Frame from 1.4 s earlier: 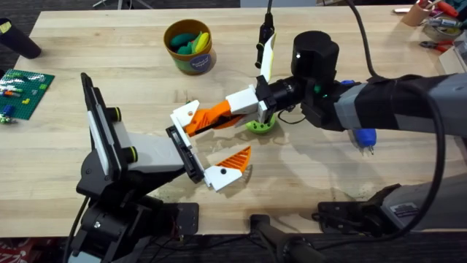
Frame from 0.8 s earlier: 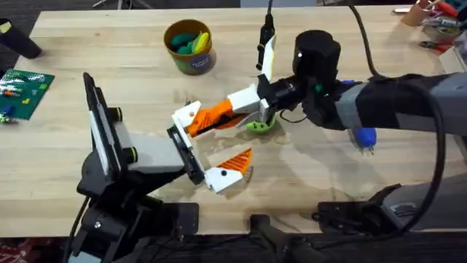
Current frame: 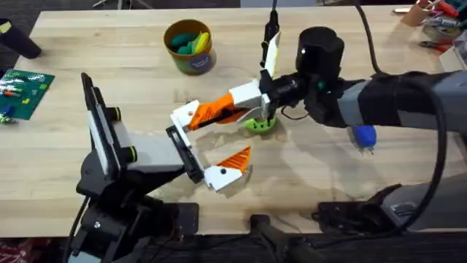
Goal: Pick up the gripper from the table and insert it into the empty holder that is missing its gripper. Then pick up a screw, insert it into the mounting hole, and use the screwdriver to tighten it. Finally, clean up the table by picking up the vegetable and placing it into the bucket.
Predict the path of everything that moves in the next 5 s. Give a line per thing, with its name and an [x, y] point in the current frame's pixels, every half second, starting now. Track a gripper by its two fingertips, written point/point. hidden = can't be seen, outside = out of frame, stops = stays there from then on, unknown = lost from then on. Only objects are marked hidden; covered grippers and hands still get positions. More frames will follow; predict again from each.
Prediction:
robot's left gripper: [227, 112]/[250, 148] [226, 111]/[250, 146] [224, 110]/[248, 143] [223, 109]/[248, 142] [226, 111]/[249, 146] [228, 113]/[251, 150] [228, 114]/[251, 151] [228, 114]/[251, 151] [228, 114]/[251, 151] [237, 124]/[255, 164] [237, 125]/[255, 166]
robot's right gripper: [215, 113]/[215, 113] [212, 112]/[212, 112] [206, 111]/[206, 111] [204, 109]/[204, 109] [205, 110]/[205, 110] [207, 112]/[207, 112] [207, 112]/[207, 112] [207, 113]/[207, 113] [207, 113]/[207, 113] [194, 113]/[202, 129] [203, 97]/[209, 116]

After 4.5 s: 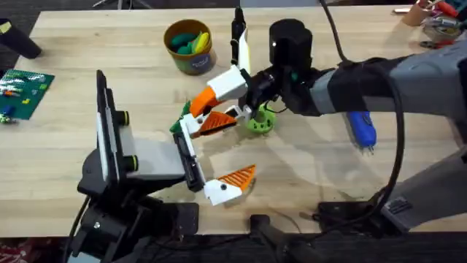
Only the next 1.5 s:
robot's right gripper: [194, 113]/[202, 129] [203, 97]/[209, 116] [214, 69]/[220, 83] [230, 49]/[245, 59]

